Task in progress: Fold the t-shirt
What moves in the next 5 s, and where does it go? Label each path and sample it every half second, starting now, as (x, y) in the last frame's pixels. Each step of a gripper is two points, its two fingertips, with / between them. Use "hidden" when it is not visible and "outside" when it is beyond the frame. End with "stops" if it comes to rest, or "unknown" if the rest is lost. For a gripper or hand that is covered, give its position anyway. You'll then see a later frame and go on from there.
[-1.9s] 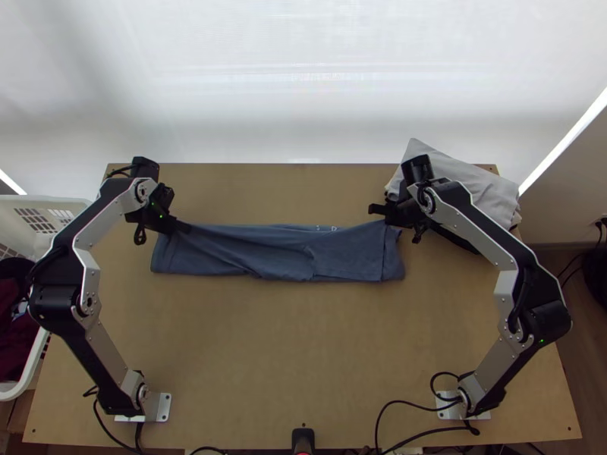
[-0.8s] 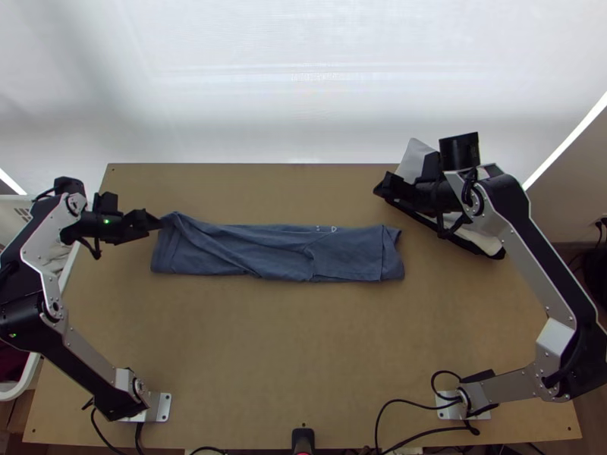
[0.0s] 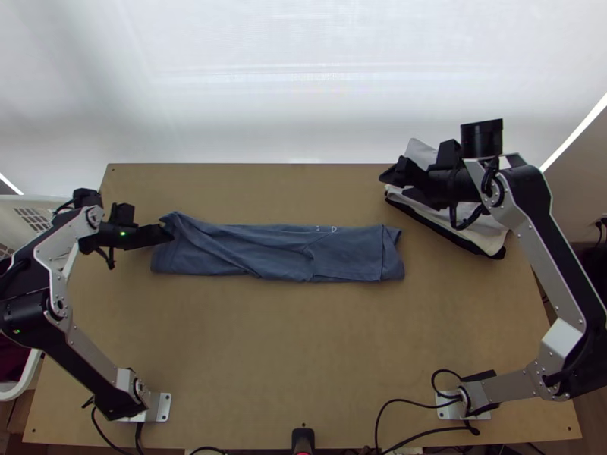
blue t-shirt: (278, 251) (282, 251) (242, 248) (240, 243) (253, 240) (271, 242) (280, 246) (285, 248) (290, 250) stops
robot's left gripper: (168, 239)/(168, 239) (205, 244)/(205, 244) (158, 237)/(158, 237) (146, 217)/(146, 217) (214, 203)/(214, 203) (266, 218)/(266, 218) (290, 229)/(290, 229) (310, 232)/(310, 232) (326, 227)/(326, 227) (296, 193)/(296, 193) (289, 186)/(289, 186)
robot's right gripper: (391, 181)/(391, 181) (391, 181)/(391, 181) (392, 181)/(392, 181) (393, 180)/(393, 180) (398, 179)/(398, 179) (398, 179)/(398, 179) (398, 179)/(398, 179) (397, 179)/(397, 179) (395, 184)/(395, 184) (358, 244)/(358, 244) (341, 258)/(341, 258)

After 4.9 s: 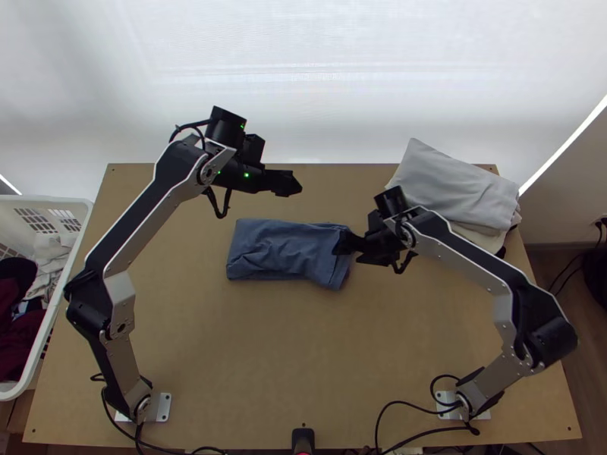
blue t-shirt: (291, 251) (291, 251) (294, 243) (297, 234) (300, 226) (356, 165) (406, 126) (434, 130) (442, 146) (454, 164) (455, 173)
robot's left gripper: (290, 187)/(290, 187) (280, 181)/(280, 181) (274, 177)/(274, 177) (271, 175)/(271, 175) (266, 171)/(266, 171) (265, 171)/(265, 171) (264, 170)/(264, 170) (264, 169)/(264, 169) stops
robot's right gripper: (343, 255)/(343, 255) (337, 251)/(337, 251) (323, 242)/(323, 242) (308, 245)/(308, 245) (322, 204)/(322, 204) (368, 131)/(368, 131) (429, 89)/(429, 89) (447, 102)/(447, 102) (470, 131)/(470, 131) (491, 156)/(491, 156) (520, 173)/(520, 173)

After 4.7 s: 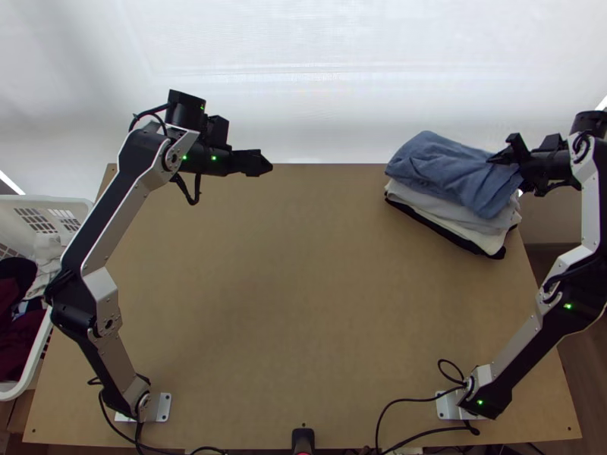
robot's left gripper: (261, 166)/(261, 166) (260, 166)/(260, 166) (255, 163)/(255, 163) (243, 157)/(243, 157) (243, 154)/(243, 154) (221, 135)/(221, 135) (90, 76)/(90, 76) (37, 148)/(37, 148) (72, 210)/(72, 210) (100, 242)/(100, 242) (121, 270)/(121, 270)
robot's right gripper: (493, 166)/(493, 166) (558, 174)/(558, 174) (515, 116)/(515, 116) (506, 149)/(506, 149) (512, 176)/(512, 176) (546, 128)/(546, 128) (593, 45)/(593, 45) (567, 104)/(567, 104) (476, 204)/(476, 204) (449, 241)/(449, 241) (448, 256)/(448, 256)

